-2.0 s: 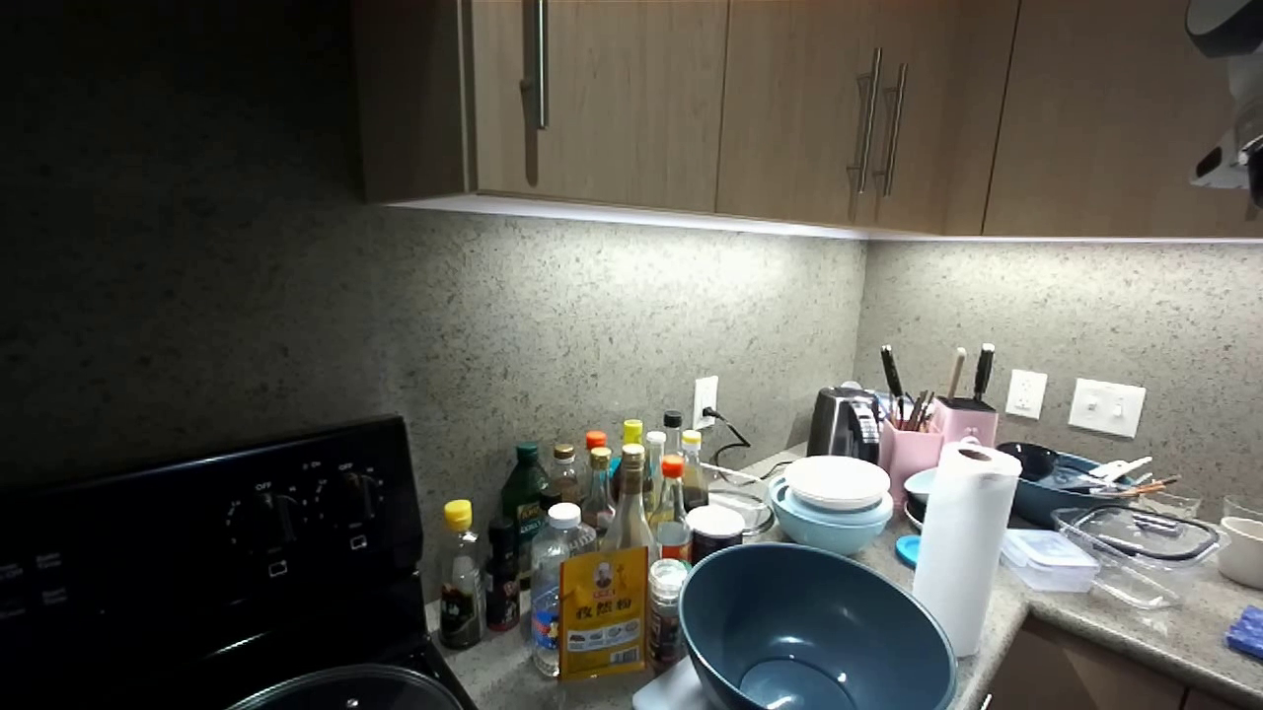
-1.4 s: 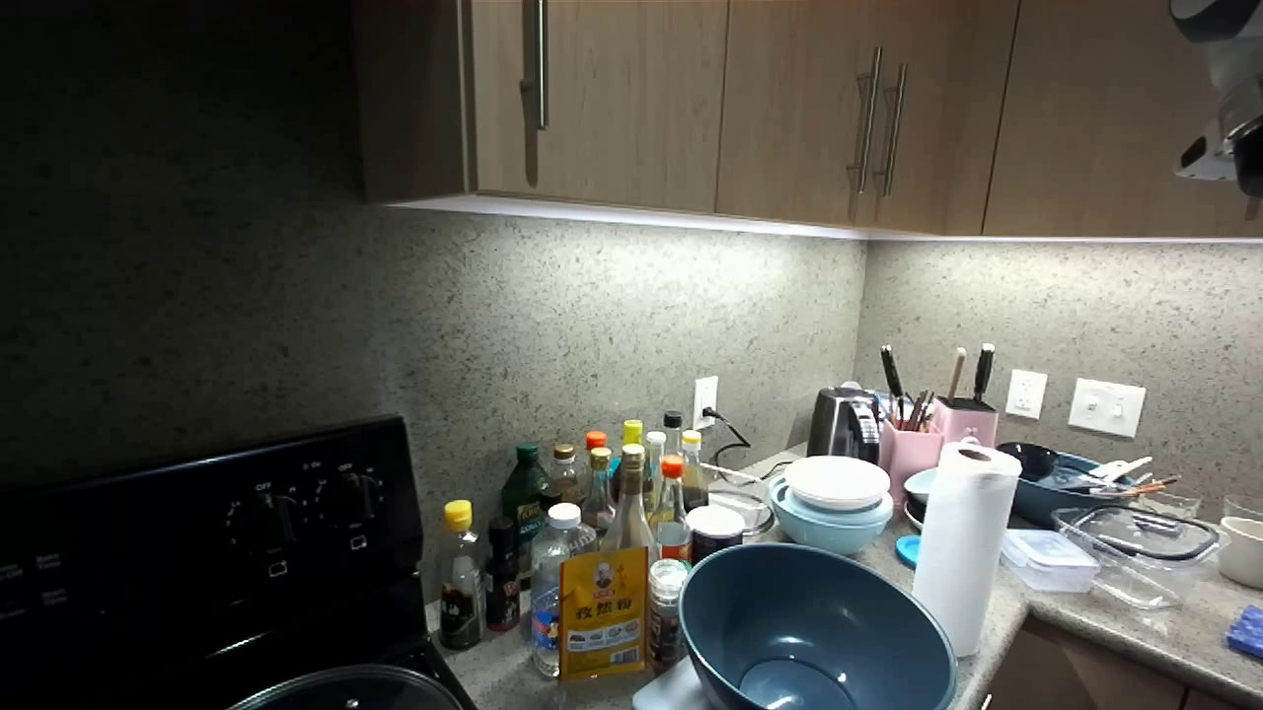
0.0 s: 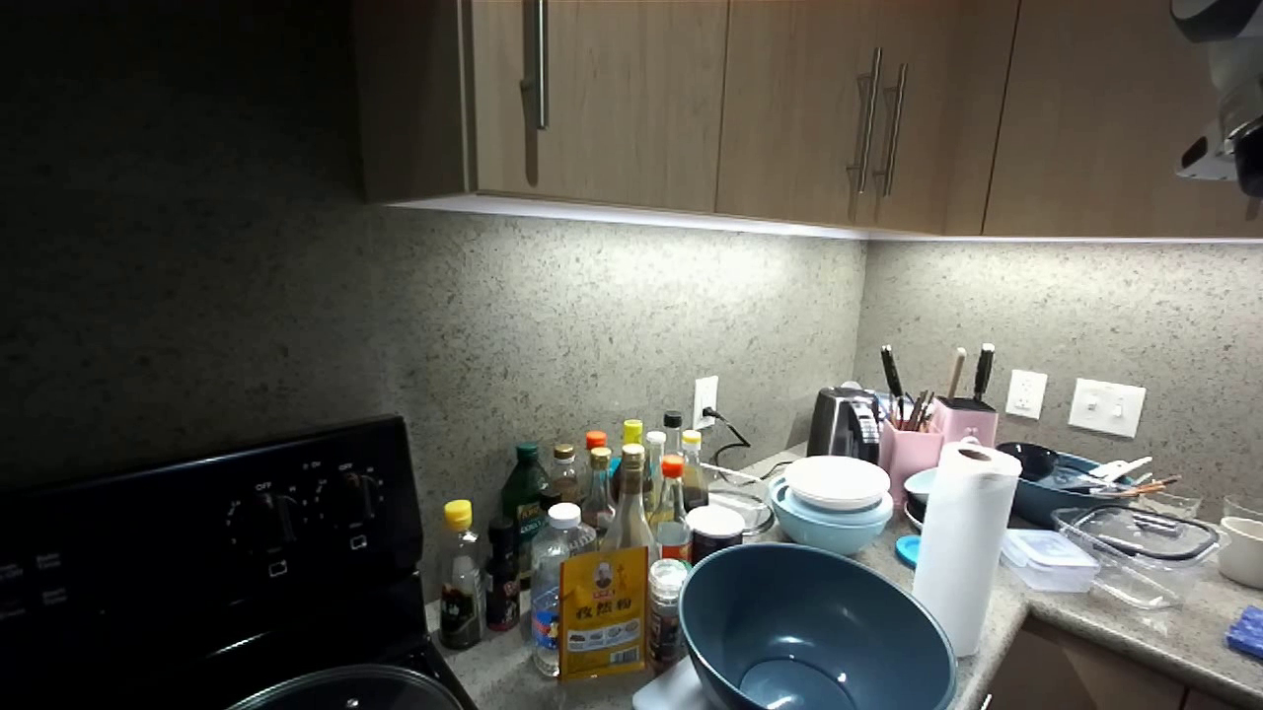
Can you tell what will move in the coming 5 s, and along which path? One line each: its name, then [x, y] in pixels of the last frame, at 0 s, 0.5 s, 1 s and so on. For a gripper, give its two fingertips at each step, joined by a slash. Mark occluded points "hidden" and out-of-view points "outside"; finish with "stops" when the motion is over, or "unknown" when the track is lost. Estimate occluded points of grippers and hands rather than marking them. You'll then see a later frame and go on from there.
gripper: outside outside outside outside outside outside outside outside [1215, 328]/[1226, 299] [1172, 359]/[1185, 330] [1150, 373]/[1164, 342]

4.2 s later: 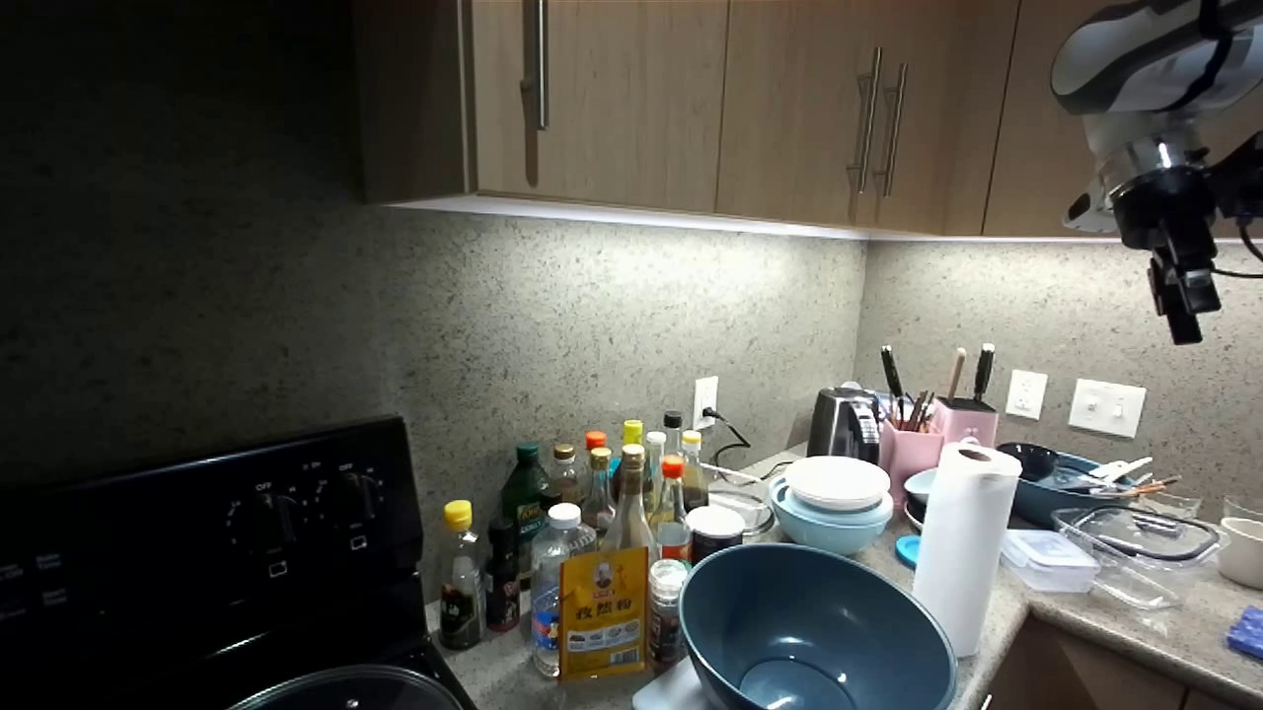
gripper: [1194, 341]/[1206, 313] [1163, 367]/[1177, 337] [1140, 376]/[1154, 343] [1114, 391]/[1125, 359] [1113, 391]/[1125, 359] [1111, 391]/[1123, 360] [1048, 389]/[1058, 378] [1019, 376]/[1027, 375] [1016, 378]/[1023, 378] [998, 393]/[1006, 393] [987, 394]/[994, 394]

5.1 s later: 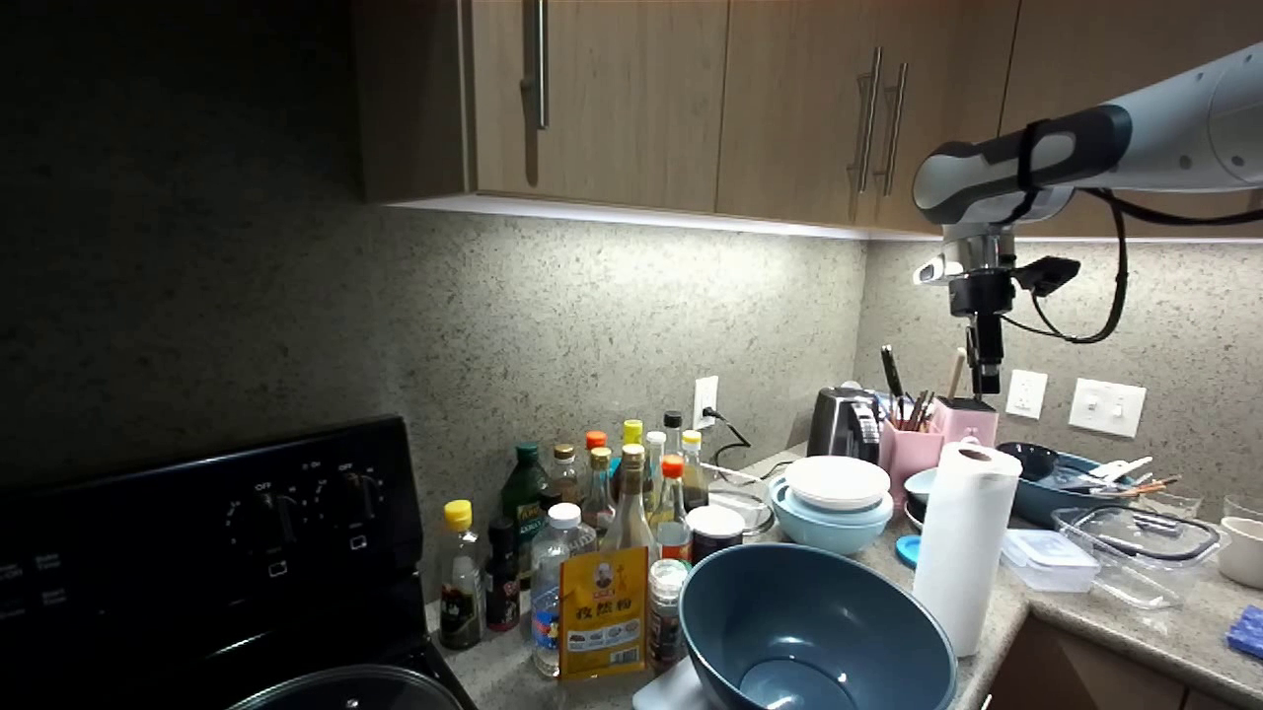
gripper: [985, 394]/[991, 394] [982, 399]/[987, 400] [984, 422]/[988, 422] [986, 438]/[990, 438] [986, 443]/[990, 443] [988, 453]/[992, 453] [987, 459]/[991, 459] stops

